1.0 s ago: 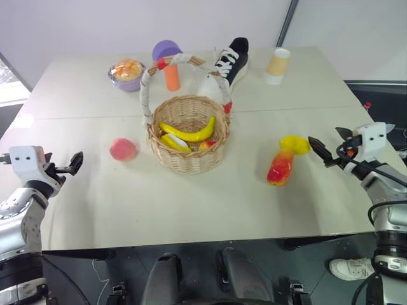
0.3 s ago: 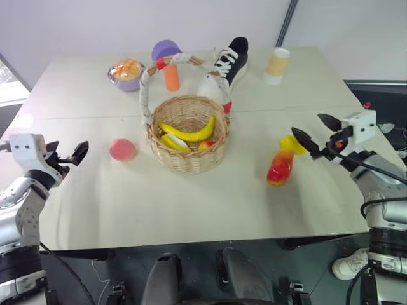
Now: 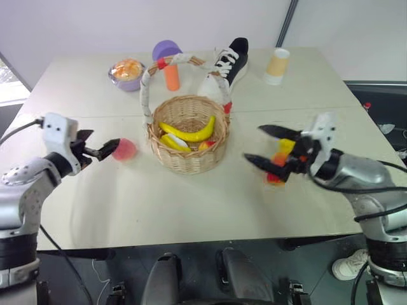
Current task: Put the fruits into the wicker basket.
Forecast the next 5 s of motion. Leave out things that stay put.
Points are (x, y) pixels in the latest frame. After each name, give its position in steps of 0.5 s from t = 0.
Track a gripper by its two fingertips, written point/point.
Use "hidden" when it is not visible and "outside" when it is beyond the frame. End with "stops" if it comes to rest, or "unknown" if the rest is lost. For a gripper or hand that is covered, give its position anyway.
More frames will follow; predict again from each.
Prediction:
pink peach: (123, 149) (123, 149) (157, 136) (200, 119) (184, 128) (195, 137) stops
red-yellow mango: (280, 167) (280, 167) (280, 167) (280, 167) (281, 168) (283, 169) (282, 160) (193, 116) (177, 119) (184, 121) (184, 121)
left gripper: (120, 139)/(93, 130) (139, 152)/(117, 141) (174, 143)/(153, 129) (216, 129)/(196, 113) (214, 132)/(196, 108) (213, 143)/(198, 117) (207, 144)/(189, 117) (159, 152)/(141, 130) (160, 154)/(139, 132) (184, 154)/(166, 130) (219, 172)/(204, 141)
right gripper: (244, 154)/(258, 127) (204, 183)/(213, 149) (213, 177)/(224, 145) (226, 168)/(238, 139) (271, 162)/(291, 146) (276, 162)/(294, 159) (275, 160)/(293, 157) (189, 127)/(201, 109) (174, 125)/(192, 92) (272, 159)/(288, 133) (288, 151)/(301, 135)

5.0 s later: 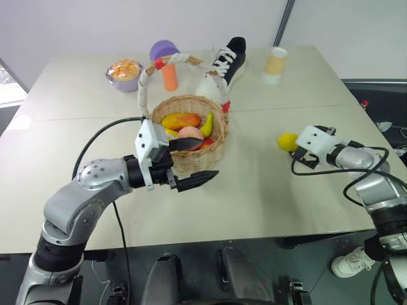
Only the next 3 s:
pink peach: (195, 137) (195, 137) (195, 137) (195, 137) (195, 137) (222, 129) (259, 118)
red-yellow mango: (184, 121) (184, 121) (184, 121) (182, 123) (181, 123) (215, 115) (261, 105)
yellow lemon: (291, 142) (279, 133) (184, 117) (189, 113) (191, 119) (226, 114) (271, 104)
wicker basket: (188, 124) (188, 124) (188, 124) (188, 124) (188, 124) (222, 116) (268, 105)
yellow banana: (190, 133) (190, 133) (190, 133) (190, 133) (190, 133) (224, 127) (269, 118)
half-peeled banana: (176, 144) (176, 144) (176, 144) (176, 144) (176, 144) (205, 132) (244, 117)
small red-yellow fruit: (207, 146) (207, 146) (207, 146) (207, 146) (207, 146) (235, 139) (271, 130)
left gripper: (219, 172)/(204, 141) (192, 166)/(176, 140) (158, 154)/(139, 132) (166, 153)/(146, 132) (172, 151)/(153, 129) (179, 149)/(160, 128) (185, 147)/(167, 126)
right gripper: (288, 151)/(301, 135) (278, 140)/(289, 126) (187, 128)/(193, 108) (196, 117)/(211, 101) (204, 113)/(226, 98) (246, 112)/(261, 95) (298, 119)/(303, 95)

